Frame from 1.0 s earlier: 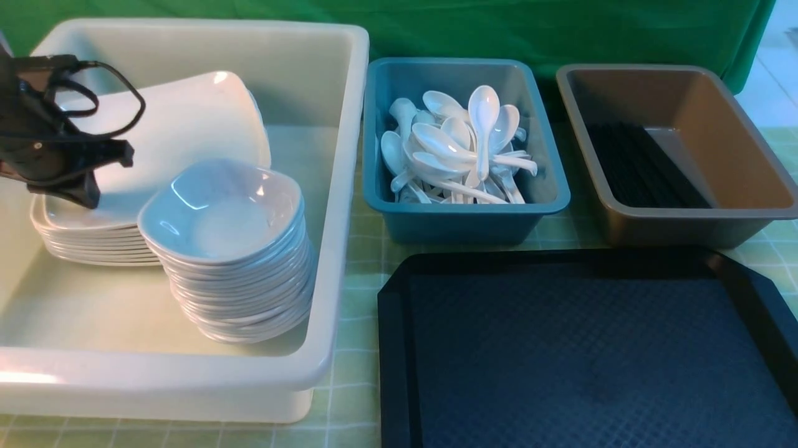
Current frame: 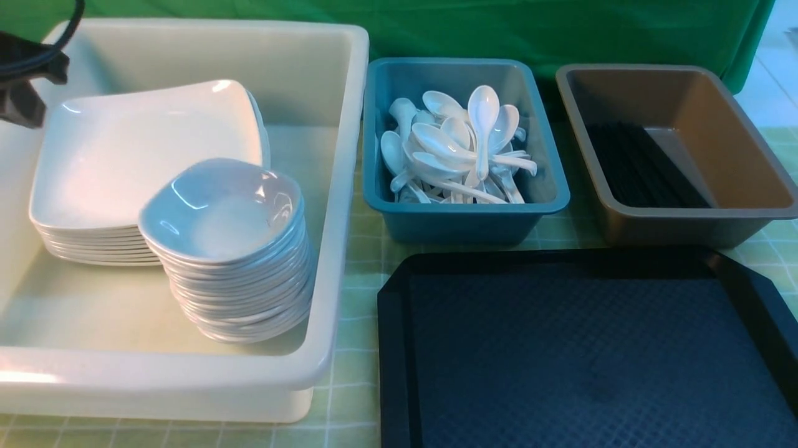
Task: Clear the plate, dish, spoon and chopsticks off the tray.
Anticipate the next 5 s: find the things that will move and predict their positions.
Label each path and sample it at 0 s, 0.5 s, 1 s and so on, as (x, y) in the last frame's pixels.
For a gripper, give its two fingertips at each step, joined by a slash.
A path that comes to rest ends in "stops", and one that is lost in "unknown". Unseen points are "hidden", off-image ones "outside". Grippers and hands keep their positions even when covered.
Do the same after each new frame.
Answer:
robot's left gripper: (40, 109)/(41, 109) (31, 153)/(31, 153) (74, 143)/(74, 143) (75, 147)/(75, 147) (60, 173)/(60, 173) (79, 176)/(79, 176) (92, 193)/(93, 193) (91, 184)/(92, 184) (92, 203)/(92, 202) (98, 262)/(99, 262) (34, 306)/(34, 306)

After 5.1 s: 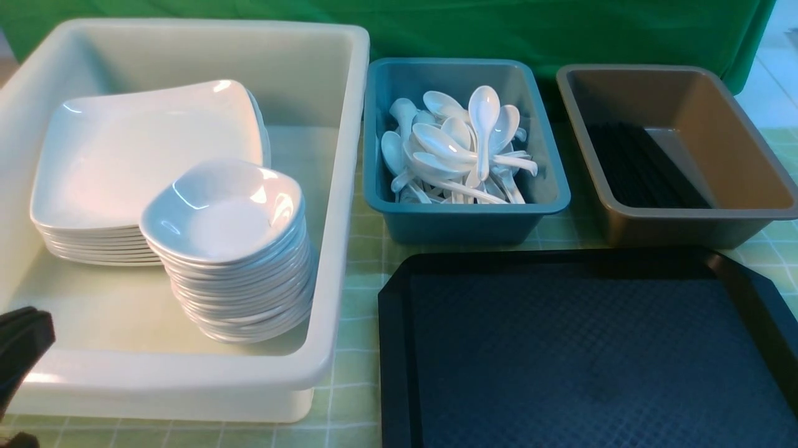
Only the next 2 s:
robot's left gripper: (35, 313)/(35, 313) (18, 376)/(19, 376) (21, 399)/(21, 399) (28, 400)/(28, 400) (28, 400)/(28, 400)

